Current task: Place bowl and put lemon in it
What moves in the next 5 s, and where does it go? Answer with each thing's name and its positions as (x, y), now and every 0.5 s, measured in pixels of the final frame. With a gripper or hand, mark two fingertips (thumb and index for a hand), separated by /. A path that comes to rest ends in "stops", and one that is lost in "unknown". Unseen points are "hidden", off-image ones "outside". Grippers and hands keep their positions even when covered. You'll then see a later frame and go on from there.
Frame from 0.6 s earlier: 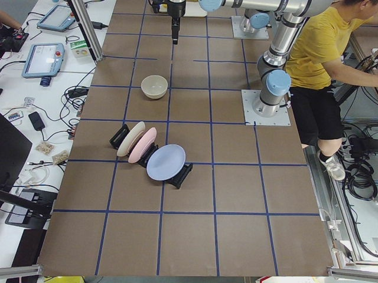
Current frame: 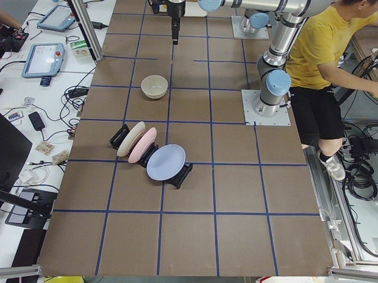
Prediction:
cream bowl: (154, 87) (154, 87) (154, 87) (154, 87) (154, 87) (154, 85) (156, 77) (164, 60) (169, 53) stops
person's left hand (as seen in image): outside outside outside (377, 94)/(376, 100) (377, 93)/(375, 100) (376, 91)/(372, 99) (371, 88)/(366, 94) outside outside outside outside
person's right hand (as seen in image): outside outside (366, 36)/(370, 38) (367, 39)/(372, 41) outside outside outside (373, 41)/(376, 42) outside outside outside
robot's left gripper: (175, 45)/(176, 33) (166, 63)/(167, 50) (149, 90)/(152, 78) (148, 101)/(151, 89) (151, 103)/(153, 94) (152, 99)/(152, 99) (155, 86)/(155, 86) (165, 66)/(165, 66) (171, 64)/(171, 64) (169, 64)/(168, 59) (164, 61)/(165, 48)
robot's right gripper: outside outside outside outside (163, 3)/outside (164, 8)/(165, 0) (166, 7)/(167, 2) (168, 0)/outside (167, 3)/outside (166, 17)/(168, 11) (165, 30)/(166, 25)

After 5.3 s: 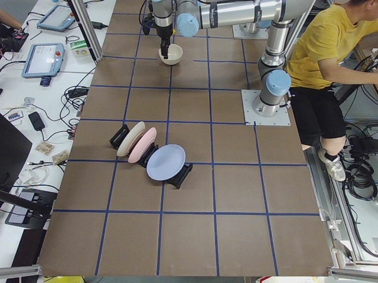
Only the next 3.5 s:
robot's left gripper: (167, 58)/(169, 46) (175, 52)/(177, 40) stops
robot's right gripper: (167, 39)/(167, 34) (169, 53)/(170, 48) (171, 60)/(171, 55) (171, 61)/(171, 54) (170, 47)/(170, 38) (174, 16)/(175, 7) outside outside

